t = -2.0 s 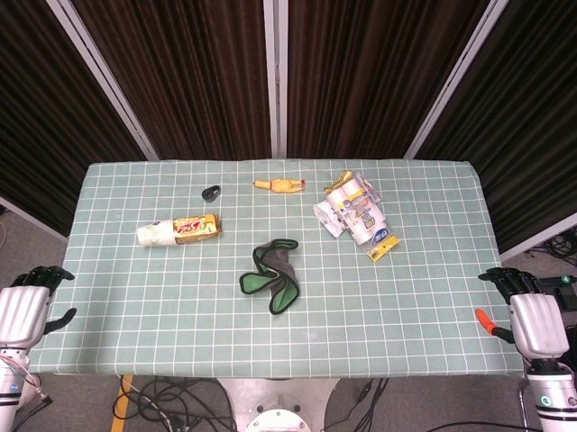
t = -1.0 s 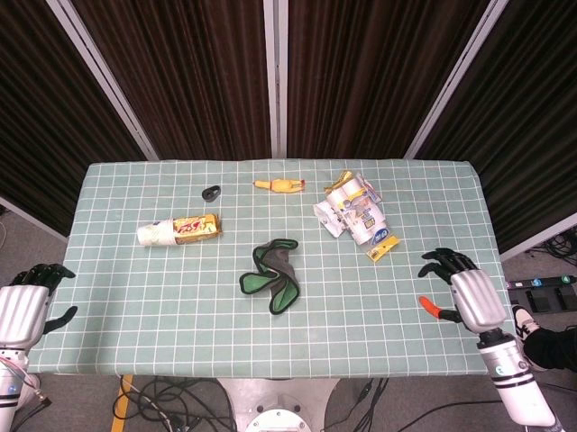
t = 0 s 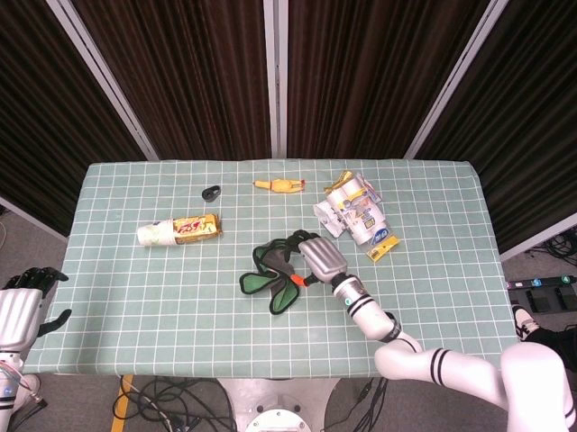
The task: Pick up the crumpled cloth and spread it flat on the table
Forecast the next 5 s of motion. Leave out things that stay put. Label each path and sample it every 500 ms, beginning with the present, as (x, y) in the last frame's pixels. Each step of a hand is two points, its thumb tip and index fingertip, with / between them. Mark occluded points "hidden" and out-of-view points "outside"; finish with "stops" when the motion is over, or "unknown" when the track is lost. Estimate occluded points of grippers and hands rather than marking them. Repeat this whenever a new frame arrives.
green and grey cloth: (274, 274) (274, 274) (276, 274) (280, 274) (280, 272) (275, 269) (265, 269) (255, 282) (249, 283) (244, 276) (239, 271)
left robot hand: (70, 311)/(68, 279) (67, 312)/(64, 282) (63, 315)/(60, 284) (63, 314)/(60, 284) (68, 310)/(66, 280) (83, 299)/(81, 267) (117, 276)/(116, 246) (131, 280)/(131, 249) (154, 283)/(154, 253) (175, 282)/(172, 256) (183, 281)/(180, 257)
right robot hand: (292, 276)/(287, 260) (265, 271)/(261, 256) (270, 272)/(267, 257) (278, 268)/(277, 253) (281, 264)/(281, 249) (278, 255)/(274, 243) (254, 265)/(248, 251) (248, 282)/(235, 267) (235, 275)/(223, 259) (211, 262)/(201, 244) (201, 251)/(192, 236)

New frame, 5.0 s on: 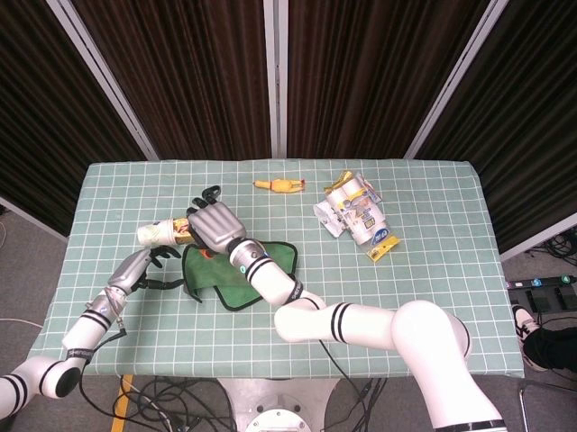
green and grey cloth: (239, 271) (237, 268) (235, 264) (234, 262) (232, 261) (234, 257) (241, 224) (250, 228) (253, 257) (254, 276) (255, 288)
left robot hand: (183, 281)/(180, 257) (190, 285)/(180, 255) (186, 276)/(180, 252) (179, 264)/(177, 247) (172, 255)/(170, 244) (166, 248)/(168, 231) (174, 225)/(177, 207) (185, 242)/(190, 223) (191, 279)/(198, 261) (191, 304)/(201, 287) (193, 319)/(204, 303)
right robot hand: (201, 251)/(192, 236) (200, 242)/(192, 227) (214, 238)/(207, 225) (224, 238)/(216, 224) (229, 237)/(225, 224) (258, 233)/(261, 224) (272, 207)/(277, 200) (289, 220)/(293, 211) (299, 256)/(300, 247) (303, 288)/(301, 277) (305, 309)/(302, 298)

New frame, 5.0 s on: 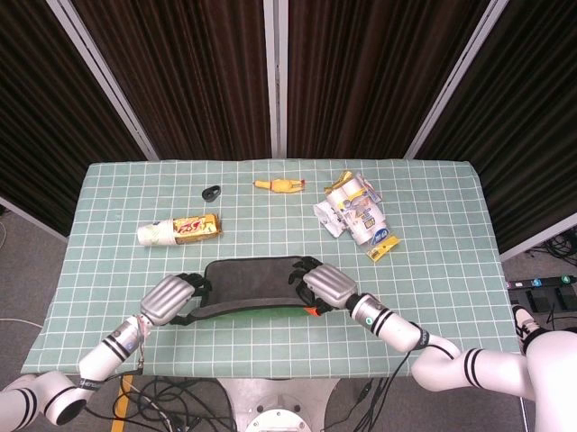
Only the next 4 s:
green and grey cloth: (255, 288) (257, 293) (258, 296) (259, 311) stops
left robot hand: (193, 319)/(204, 303) (201, 328)/(213, 304) (210, 337)/(216, 303) (204, 334)/(210, 299) (203, 328)/(206, 293) (193, 313)/(194, 279) (189, 310)/(190, 277) (165, 298)/(165, 263) (132, 283)/(130, 247)
right robot hand: (305, 309)/(302, 298) (304, 320)/(298, 309) (305, 327)/(298, 316) (309, 351)/(288, 323) (311, 366)/(287, 315) (320, 351)/(294, 301) (314, 346)/(289, 298) (344, 329)/(321, 280) (385, 301)/(366, 250)

